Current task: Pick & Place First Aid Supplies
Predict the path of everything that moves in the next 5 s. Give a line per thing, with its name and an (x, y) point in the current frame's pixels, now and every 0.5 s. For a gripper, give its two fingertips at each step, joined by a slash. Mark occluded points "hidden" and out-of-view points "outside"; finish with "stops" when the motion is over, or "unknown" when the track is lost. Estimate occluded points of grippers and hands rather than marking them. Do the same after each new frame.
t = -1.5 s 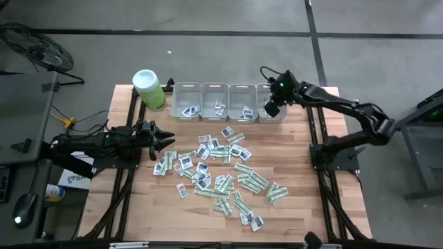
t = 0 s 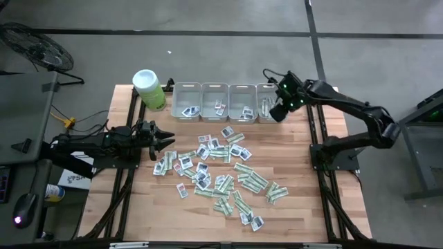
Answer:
green and white bandage: (278, 194) (278, 194) (278, 194) (278, 194) (278, 194) (278, 194) (278, 194) (277, 193) (274, 190) (269, 177) (265, 153)
robot's right gripper: (276, 112)/(280, 109) (276, 142)/(280, 138) (285, 170)/(291, 168) (283, 186)/(289, 185) (283, 191)/(288, 190) (281, 191)/(286, 190) (279, 191)/(283, 190) (282, 190)/(282, 190) (282, 189)/(282, 189) (277, 180)/(277, 180) (270, 152)/(270, 152)

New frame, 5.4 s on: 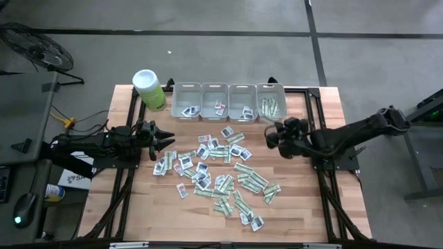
green and white bandage: (269, 122) (271, 106) (270, 106) (268, 106) stops
robot's right gripper: (275, 122)/(275, 122) (280, 104)/(280, 104) (280, 104)/(280, 104) (268, 106)/(273, 105) (261, 137)/(264, 136) (262, 162)/(265, 160) (258, 171)/(261, 168) (260, 186)/(266, 183) (261, 193)/(267, 189) stops

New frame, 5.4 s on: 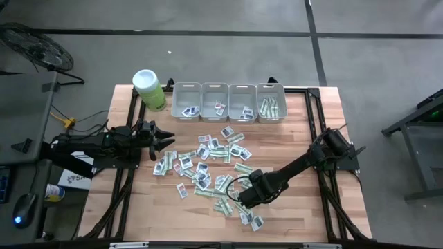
green and white bandage: hidden hidden hidden hidden hidden (275, 149) (265, 110) (266, 108) stops
robot's right gripper: (261, 195)/(267, 192) (261, 196)/(267, 193) (262, 195)/(267, 192) (263, 190)/(264, 190) (269, 183)/(269, 183) (269, 154)/(269, 154) (271, 128)/(271, 128) (273, 107)/(273, 107) (274, 106)/(274, 106) (279, 108)/(281, 102) (278, 121)/(281, 115)

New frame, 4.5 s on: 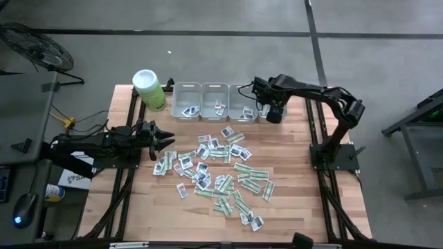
green and white bandage: (269, 191) (269, 191) (269, 191) (269, 191) (269, 191) (268, 191) (268, 193) (267, 194) (267, 194) (268, 190) (266, 171)
robot's right gripper: (279, 108)/(281, 102) (278, 121)/(281, 115) (273, 157)/(275, 150) (275, 178)/(277, 172) (271, 184)/(273, 178) (269, 188)/(271, 182) (268, 192)/(269, 186) (269, 190)/(269, 188) (269, 190)/(269, 190) (271, 185)/(271, 185) (268, 173)/(268, 173)

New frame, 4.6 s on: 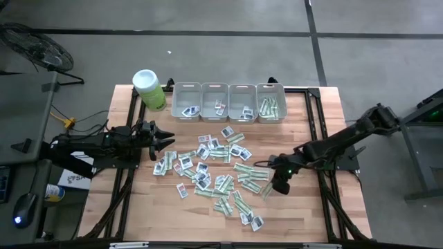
green and white bandage: (268, 190) (265, 166) (262, 143) (260, 120) (269, 103) (273, 101) (273, 106) (273, 108) (273, 110) stops
robot's right gripper: (271, 183)/(271, 183) (266, 170)/(266, 170) (259, 147)/(259, 147) (265, 117)/(265, 117) (275, 101)/(275, 101) (278, 99)/(278, 99) (276, 106)/(277, 106) (273, 107)/(278, 105) (269, 97)/(274, 94) (271, 106)/(276, 102) (264, 131)/(268, 126)

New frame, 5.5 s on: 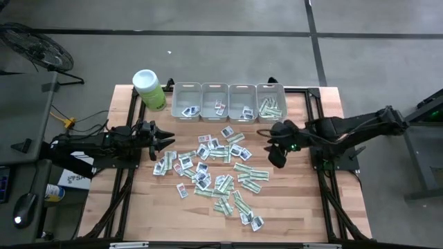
green and white bandage: (259, 175) (259, 175) (259, 175) (259, 175) hidden hidden hidden hidden hidden (244, 156) (241, 139)
robot's right gripper: (264, 149)/(267, 143) (263, 169)/(264, 162) (264, 180)/(265, 173) (265, 183)/(266, 176) (264, 181)/(265, 174) (263, 186)/(264, 179) (264, 182)/(265, 178) (264, 180)/(264, 179) (264, 171)/(264, 171) (273, 148)/(273, 148) (279, 126)/(279, 126)

